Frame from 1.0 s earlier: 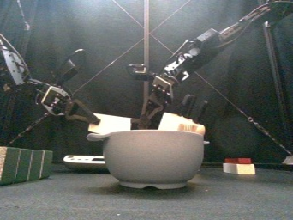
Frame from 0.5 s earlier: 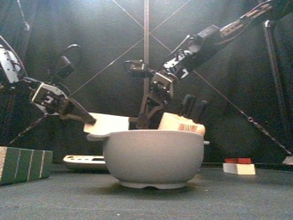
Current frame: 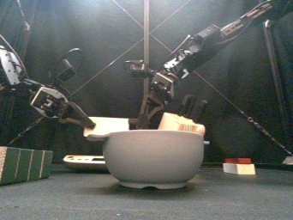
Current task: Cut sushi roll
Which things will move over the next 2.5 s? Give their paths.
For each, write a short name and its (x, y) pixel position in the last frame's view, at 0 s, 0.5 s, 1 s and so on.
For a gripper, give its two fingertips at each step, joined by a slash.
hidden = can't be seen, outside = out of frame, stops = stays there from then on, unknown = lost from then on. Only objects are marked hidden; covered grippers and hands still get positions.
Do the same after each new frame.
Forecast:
cleaver with black handle: (113, 126) (114, 128) (115, 131) (115, 142) (115, 145) (115, 145)
left gripper: (93, 127)/(95, 125) (94, 129)/(96, 127) (96, 134)/(97, 132) (96, 143)/(98, 141) stops
right gripper: (142, 129)/(140, 128) (142, 130)/(140, 129) (143, 131)/(140, 130) (143, 141)/(141, 140) (143, 145)/(141, 144) (143, 146)/(141, 145)

